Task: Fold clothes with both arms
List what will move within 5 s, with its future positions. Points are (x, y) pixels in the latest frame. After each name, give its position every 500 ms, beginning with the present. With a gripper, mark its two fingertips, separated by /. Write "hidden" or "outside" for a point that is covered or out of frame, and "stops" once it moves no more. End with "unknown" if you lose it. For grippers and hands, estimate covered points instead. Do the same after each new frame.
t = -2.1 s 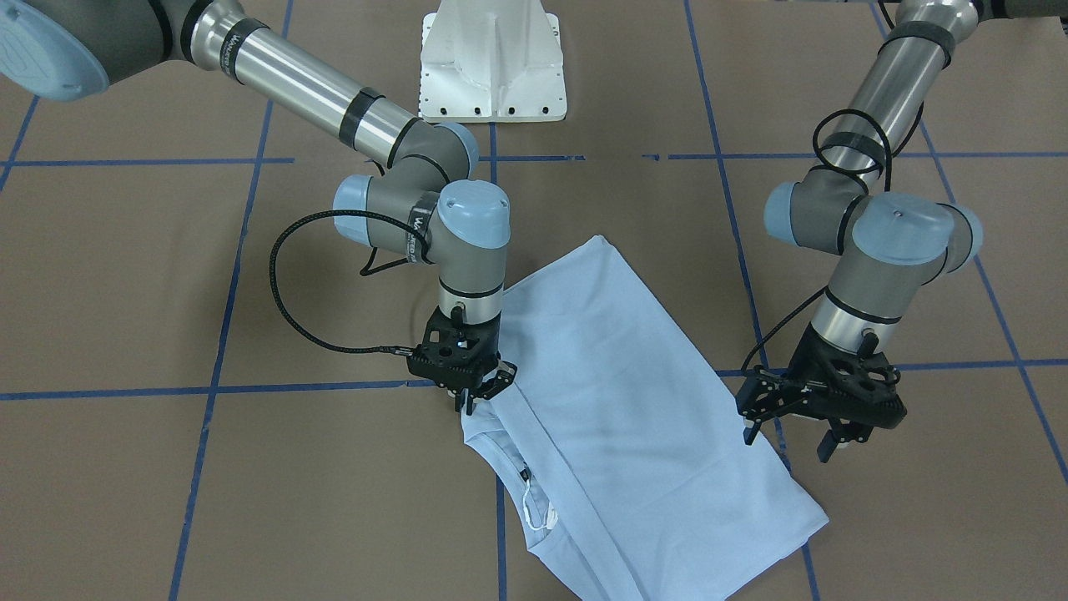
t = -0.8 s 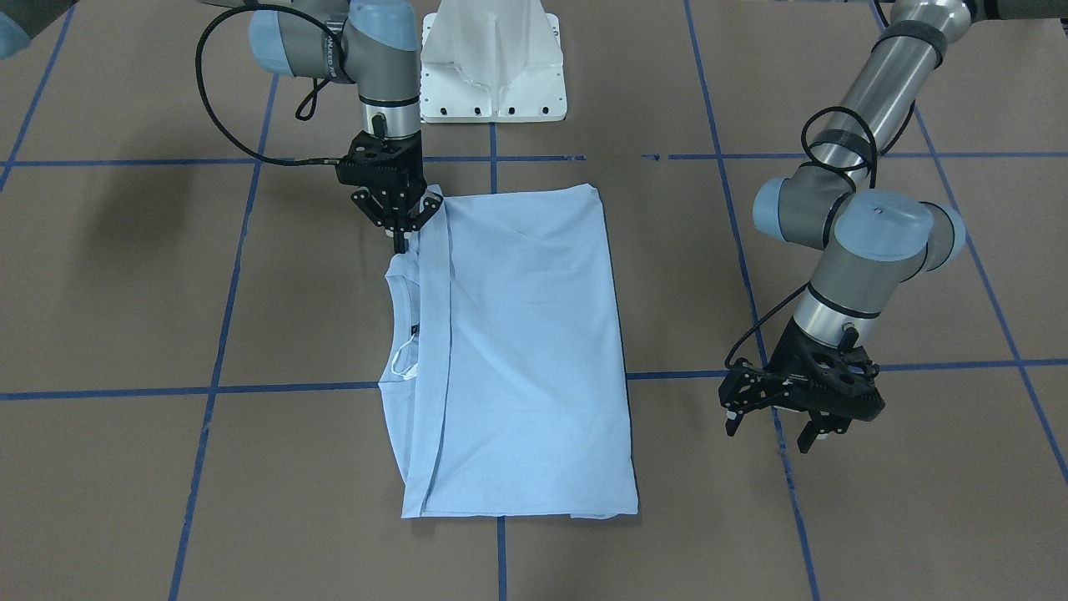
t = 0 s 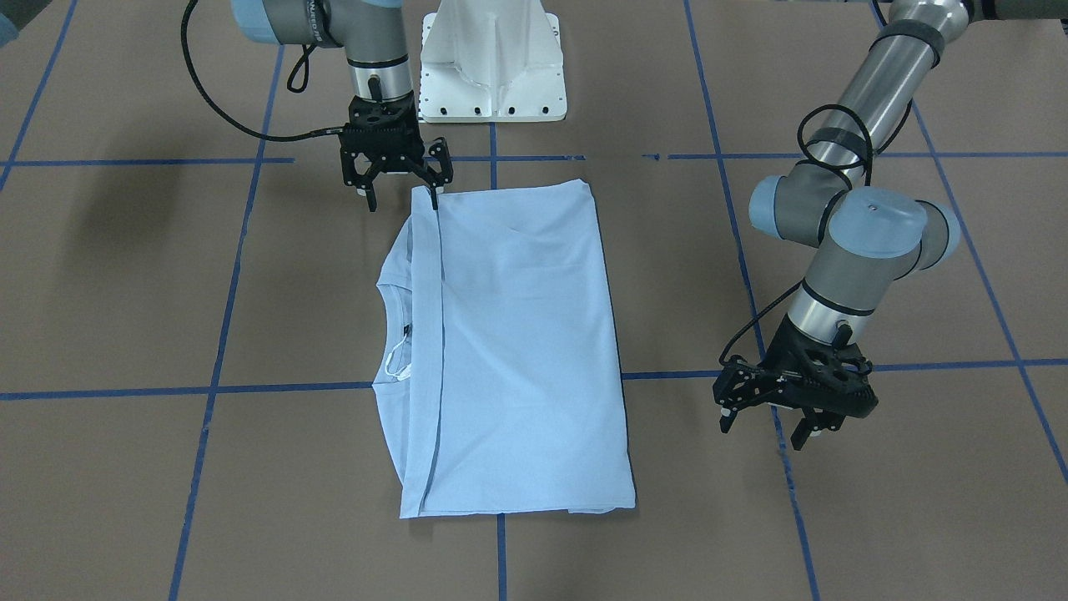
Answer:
robot's left gripper: (791, 446)/(725, 430) (788, 445)/(722, 429) (787, 445)/(721, 428) (786, 444)/(721, 428) (786, 444)/(721, 428) (783, 443)/(718, 426) (779, 441)/(715, 425) (773, 438)/(709, 422) stops
robot's right gripper: (434, 210)/(381, 212) (439, 190)/(408, 194) (430, 196)/(417, 198) (429, 197)/(417, 199) (425, 196)/(424, 196) (414, 196)/(414, 196) (371, 197)/(371, 197) (381, 190)/(366, 190) (408, 192)/(355, 194) (414, 241)/(356, 245) (403, 259)/(346, 263)

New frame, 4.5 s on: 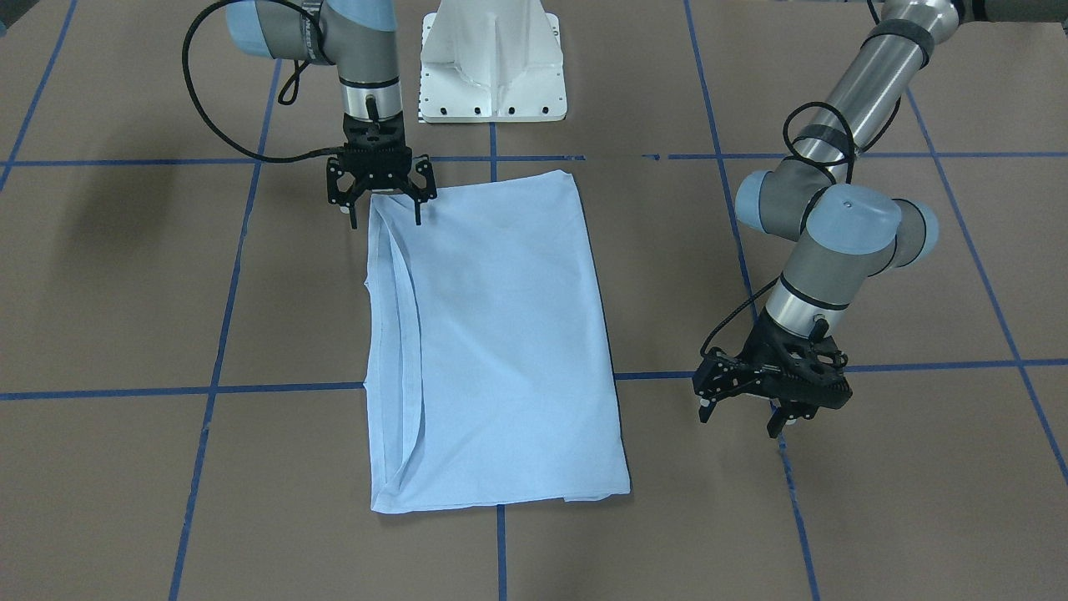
robot's left gripper: (767, 434)/(703, 420) (767, 434)/(704, 420) (765, 433)/(702, 419) (757, 429)/(695, 415) (716, 391)/(657, 377) (639, 266)/(589, 252) (597, 176)/(553, 169) (571, 172)/(546, 173) (568, 177)/(541, 179) stops
robot's right gripper: (413, 243)/(356, 247) (402, 260)/(346, 263) (381, 274)/(322, 277) (355, 282)/(294, 283) (383, 270)/(321, 274) (384, 252)/(332, 257) (382, 243)/(335, 246) stops

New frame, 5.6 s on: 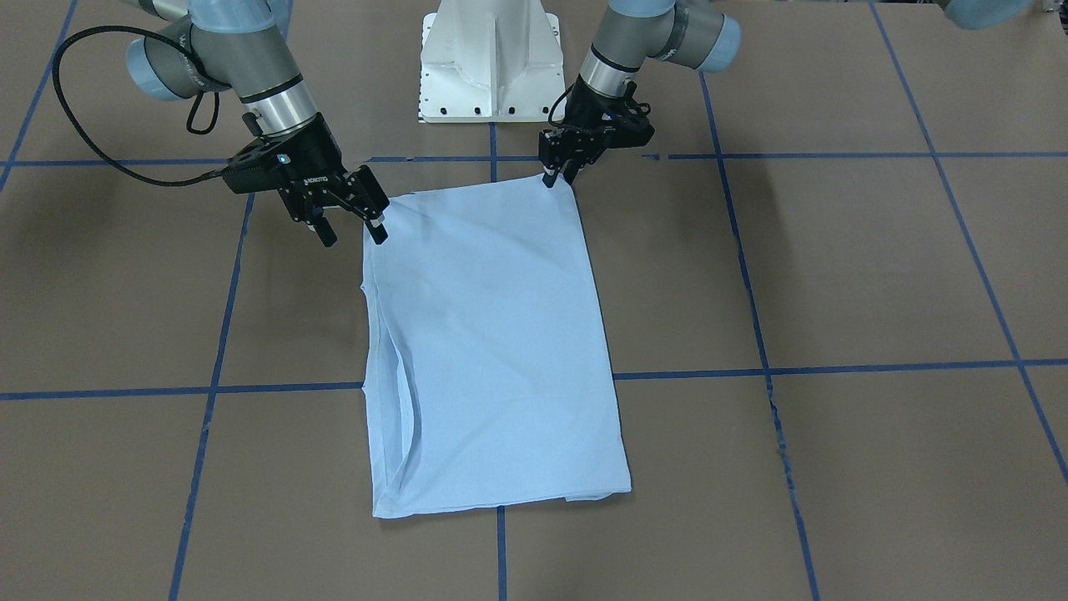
robot's right gripper: (382, 244)/(335, 247) (382, 245)/(335, 247) (386, 243)/(343, 244) (426, 227)/(394, 218) (432, 217)/(404, 202) (435, 205)/(406, 188) (434, 208)/(405, 190) (431, 214)/(404, 197) (429, 219)/(404, 201) (424, 216)/(418, 211) (425, 214)/(423, 213)

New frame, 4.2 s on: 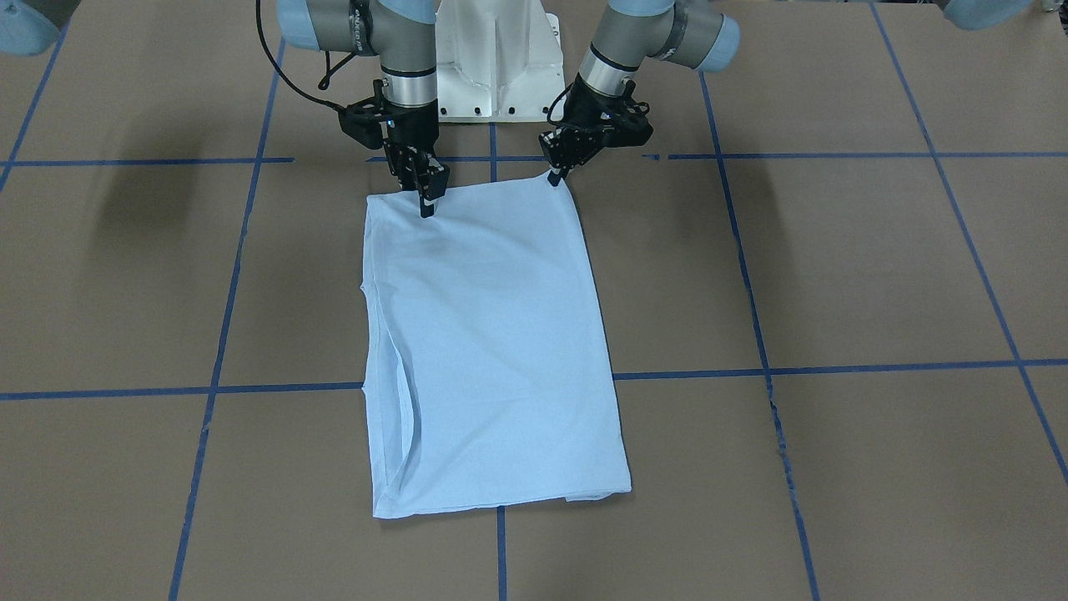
light blue T-shirt: (491, 346) (492, 338) (494, 331) (494, 300) (490, 214) (486, 209) (488, 232) (489, 255) (491, 271) stops
robot's left gripper: (553, 186)/(552, 187) (553, 186)/(552, 187) (550, 181)/(549, 181) (548, 128)/(547, 128) (564, 61)/(563, 60) (567, 96)/(565, 96) (569, 152)/(567, 152) (577, 195)/(575, 195) (583, 249)/(581, 250) (585, 275)/(583, 275) (591, 279)/(580, 279)
robot's right gripper: (429, 218)/(411, 205) (423, 214)/(421, 213) (426, 214)/(424, 213) (434, 174)/(432, 174) (415, 72)/(413, 71) (423, 100)/(421, 99) (437, 172)/(435, 172) (436, 232)/(434, 231) (438, 264)/(436, 263) (438, 286)/(436, 285) (446, 295)/(431, 289)

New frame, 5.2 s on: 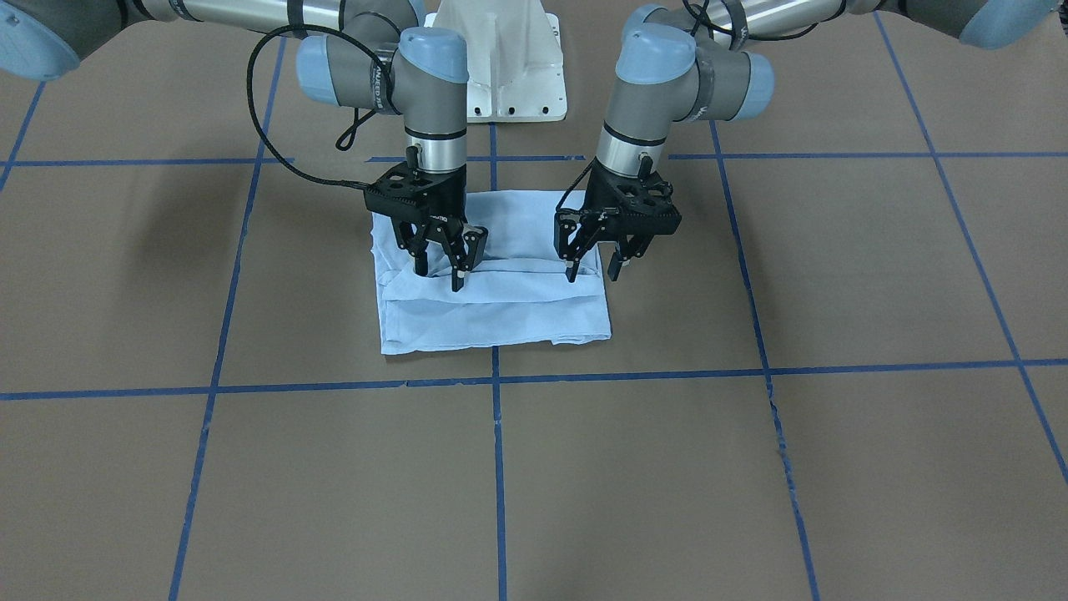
robot's left gripper: (606, 281)/(572, 281) (623, 279)/(566, 277) (623, 279)/(567, 277) (623, 278)/(566, 276) (620, 273)/(563, 270) (620, 274)/(563, 272) (616, 279)/(562, 279) (600, 267)/(547, 265) (617, 293)/(563, 295) (667, 370)/(609, 376) (656, 370)/(599, 372)
robot's right gripper: (456, 291)/(426, 281) (483, 261)/(427, 255) (487, 254)/(430, 256) (479, 275)/(422, 276) (456, 339)/(395, 336) (426, 391)/(357, 387) (430, 392)/(360, 390) stops

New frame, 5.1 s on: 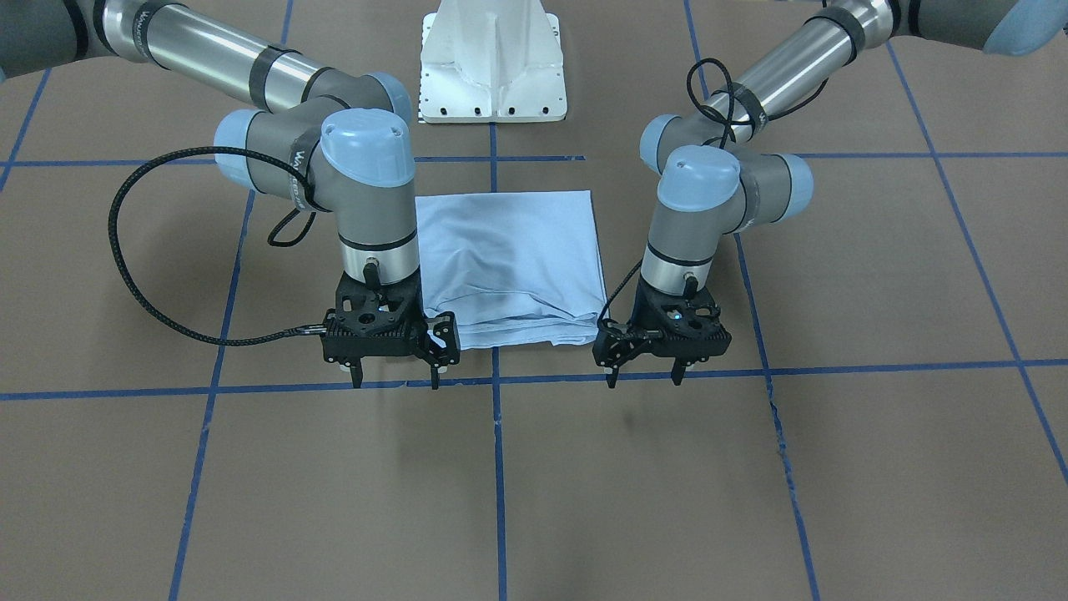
light blue T-shirt: (491, 272) (491, 272) (491, 272) (491, 272) (491, 272) (491, 272) (503, 277) (517, 282) stops
robot's left gripper: (646, 362)/(590, 364) (600, 332)/(576, 334) (603, 327)/(583, 329) (611, 322)/(588, 324) (606, 315)/(584, 317) (595, 314)/(594, 315) (626, 327)/(625, 327) (638, 317)/(607, 316) (654, 305)/(599, 301) stops
robot's right gripper: (434, 386)/(362, 385) (433, 385)/(362, 385) (433, 385)/(362, 384) (430, 386)/(359, 384) (426, 386)/(356, 384) (426, 386)/(355, 384) (425, 386)/(354, 384) (452, 366)/(385, 361) (478, 337)/(427, 331) (467, 333)/(441, 330) (464, 334)/(443, 331)

